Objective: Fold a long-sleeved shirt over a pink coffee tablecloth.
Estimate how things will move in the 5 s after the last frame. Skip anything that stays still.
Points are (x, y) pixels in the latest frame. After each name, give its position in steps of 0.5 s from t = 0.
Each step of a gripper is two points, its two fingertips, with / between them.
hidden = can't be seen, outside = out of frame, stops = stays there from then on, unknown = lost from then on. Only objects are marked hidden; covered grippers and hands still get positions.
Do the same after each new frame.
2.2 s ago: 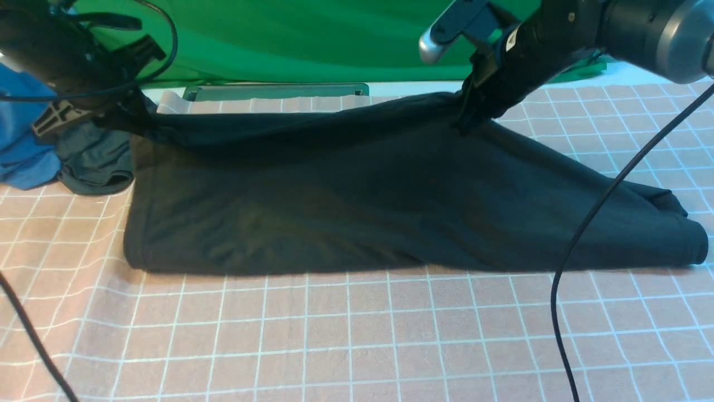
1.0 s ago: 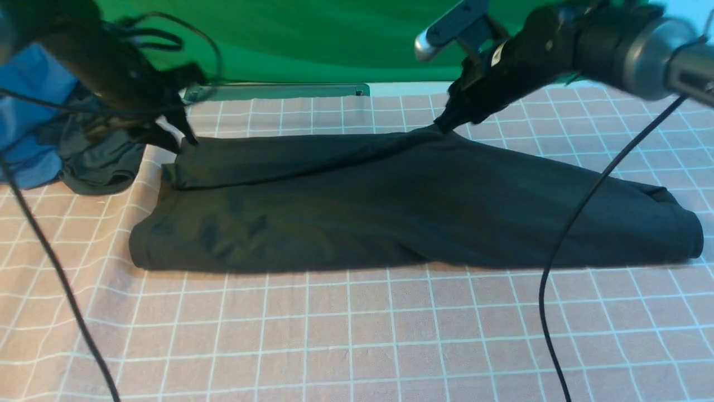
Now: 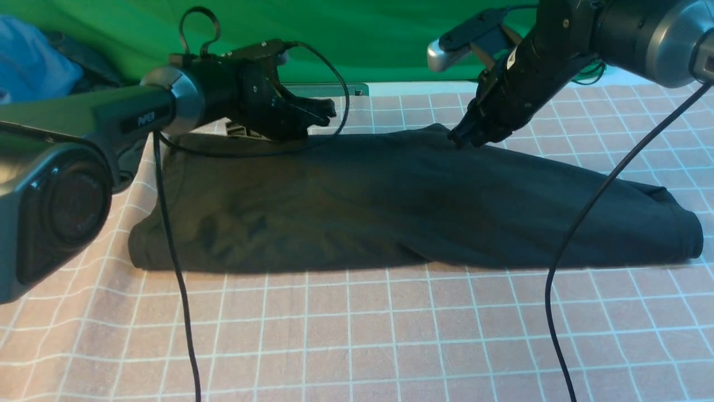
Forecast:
robot's left gripper: (305, 131)/(306, 131) (261, 100)/(262, 100) (255, 231)/(256, 231) (256, 235)/(257, 235) (257, 233)/(258, 233) (258, 233)/(259, 233) (258, 234)/(259, 234) (259, 236)/(260, 235) (262, 237)/(263, 236) (262, 237)/(263, 237) (249, 176)/(250, 176)
robot's right gripper: (473, 139)/(475, 137) (534, 145)/(536, 144) (628, 158)/(645, 155) (590, 193)/(611, 190) (566, 204)/(590, 196) (600, 208)/(604, 206) (622, 171)/(626, 170) (643, 165)/(662, 157) (634, 208)/(636, 207) (691, 211)/(708, 210) (658, 222)/(710, 224)

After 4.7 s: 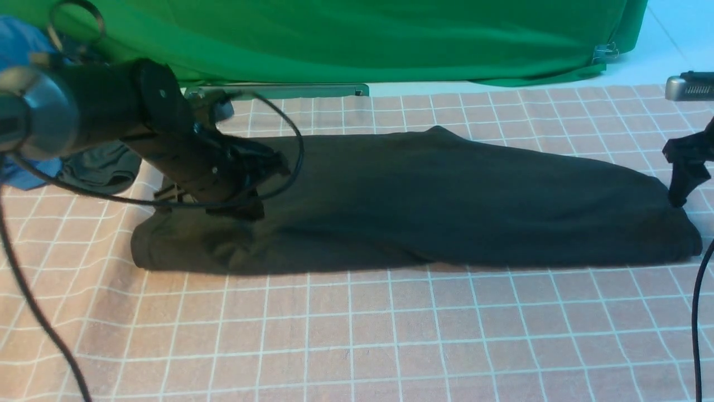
dark long-sleeved shirt: (397, 204) (397, 204) (422, 202) (451, 194) (405, 190) (384, 195) (364, 199) (357, 201) stops
robot's left gripper: (258, 214)/(259, 213) (240, 152)/(241, 152) (211, 123)/(212, 123) (200, 121)/(201, 121) (199, 123)/(201, 123) (199, 127)/(200, 127) (197, 128)/(198, 127) (234, 140)/(235, 140) (336, 135)/(337, 134) (319, 229)/(320, 229) (269, 234)/(270, 234)
robot's right gripper: (676, 201)/outside (654, 224)/(693, 226) outside (692, 77)/(698, 77) (419, 81)/(425, 82) (290, 131)/(295, 131) (242, 167)/(273, 169) (449, 82)/(451, 82) (489, 118)/(492, 117) stops

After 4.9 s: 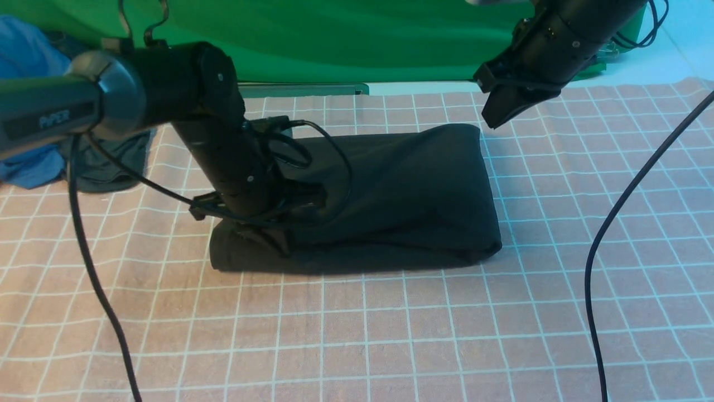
robot's left gripper: (288, 249)/(289, 249) (244, 189)/(245, 189) (292, 213)/(293, 213) (271, 232)/(272, 231) (271, 221)/(272, 221) (253, 181)/(254, 180) (232, 185)/(249, 179) (241, 189)/(256, 185) (242, 159)/(243, 159) (224, 147)/(225, 147) (196, 198)/(198, 197)
robot's right gripper: (488, 118)/(491, 117) (488, 118)/(490, 117) (481, 121)/(483, 120) (473, 186)/(476, 185) (463, 235)/(465, 234) (502, 219)/(504, 218) (501, 178)/(503, 176) (491, 177)/(494, 176) (490, 176)/(493, 175) (488, 173)/(491, 172) (502, 172)/(505, 170)

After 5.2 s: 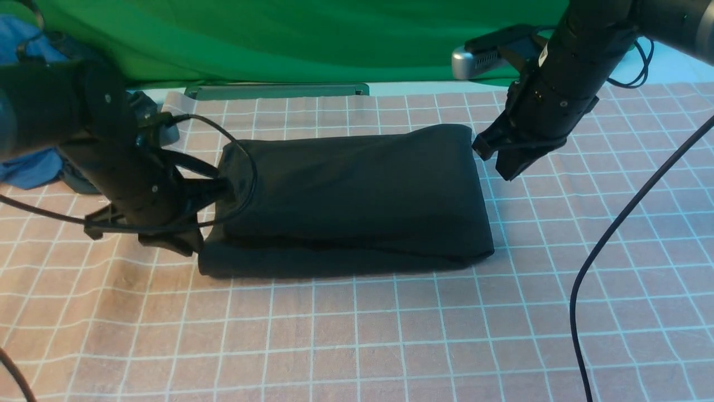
dark long-sleeved shirt: (350, 203) (350, 203) (350, 204) (349, 204) (351, 215) (362, 265) (364, 304) stops
robot's left gripper: (194, 245)/(199, 244) (191, 253)/(237, 240) (219, 263)/(222, 263) (213, 249)/(216, 248) (213, 249)/(216, 249) (205, 284)/(207, 283) (178, 356)/(197, 351) (186, 290)/(223, 278) (236, 287)/(267, 281) (242, 259)/(244, 259) (228, 262)/(231, 262)
robot's right gripper: (502, 172)/(506, 170) (497, 167)/(502, 165) (494, 185)/(510, 178) (460, 239)/(497, 228) (470, 252)/(475, 251) (528, 288)/(534, 286) (520, 364)/(539, 354) (516, 307)/(539, 293) (514, 275)/(537, 261) (513, 273)/(536, 258) (509, 267)/(532, 252)

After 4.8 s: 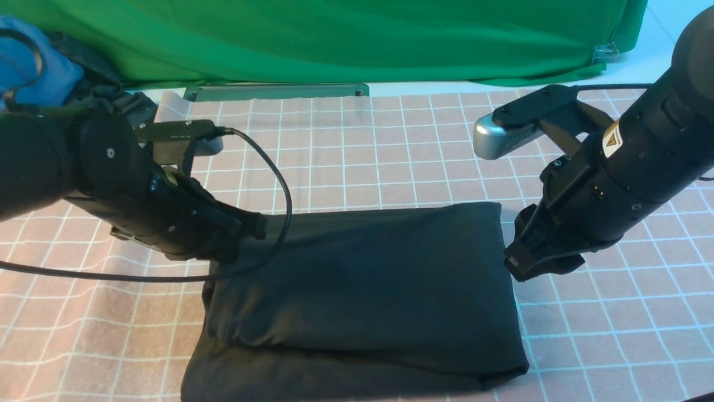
robot's left gripper: (227, 251)/(230, 251) (213, 261)/(226, 261) (266, 292)/(279, 287) (252, 346)/(253, 345) (235, 321)/(237, 321) (108, 259)/(109, 258) (51, 353)/(52, 354) (54, 317)/(55, 318) (37, 300)/(38, 300) (47, 341)/(48, 341) (48, 346)/(49, 346)
robot's right gripper: (511, 269)/(533, 254) (509, 267)/(532, 252) (500, 296)/(503, 295) (488, 356)/(490, 354) (514, 339)/(517, 337) outside outside outside stops

